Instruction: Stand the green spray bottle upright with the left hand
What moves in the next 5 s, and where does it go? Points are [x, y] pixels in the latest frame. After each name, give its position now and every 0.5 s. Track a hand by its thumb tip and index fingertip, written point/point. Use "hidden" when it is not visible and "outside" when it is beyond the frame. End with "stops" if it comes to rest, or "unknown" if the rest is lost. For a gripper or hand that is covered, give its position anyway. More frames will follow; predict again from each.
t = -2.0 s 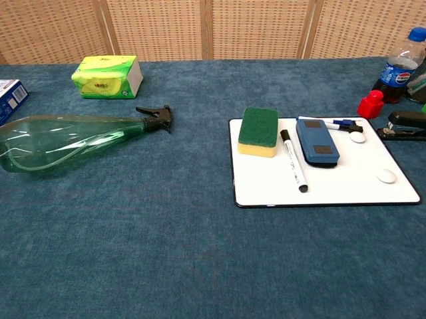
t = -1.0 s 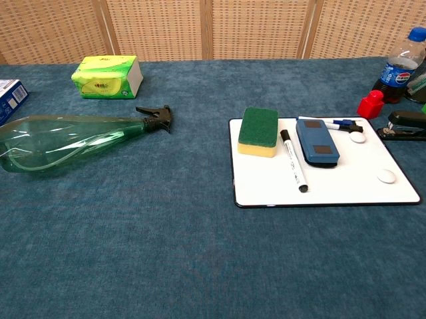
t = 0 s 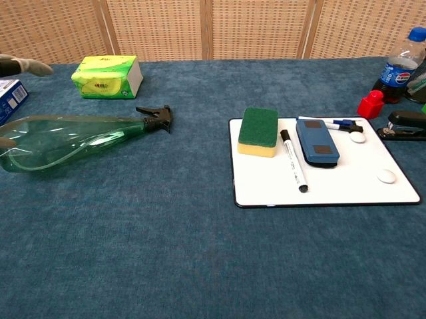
green spray bottle: [72, 139] [72, 138] [71, 130] [70, 130] [70, 128] [70, 128] [70, 128] [70, 128] [70, 128] [71, 133] [75, 122]
left robot hand: [15, 144]/[53, 72] [36, 150]/[74, 84] [41, 140]/[78, 79] [42, 133]/[79, 72] [54, 126]/[89, 66] [88, 125]/[121, 85] [93, 139]/[124, 106] [94, 139]/[120, 104] [102, 144]/[125, 110] [109, 142]/[124, 124] [118, 123]/[129, 104]

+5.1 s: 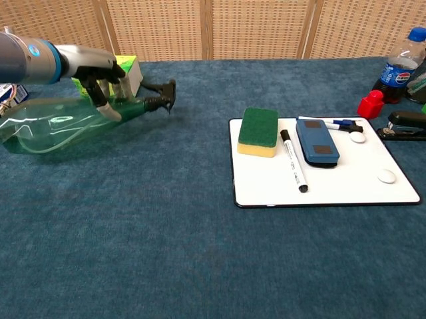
green spray bottle: [76, 120] [72, 97] [65, 71] [58, 67] [47, 82] [36, 100] [34, 123] [25, 131] [16, 143] [8, 153] [3, 160]
left robot hand: [120, 119]/[130, 100] [109, 75]/[113, 50] [80, 34]/[77, 8] [53, 14]/[46, 1] [31, 32]/[26, 9] [21, 63]/[16, 37] [20, 91]/[12, 66] [11, 93]/[3, 69] outside outside outside

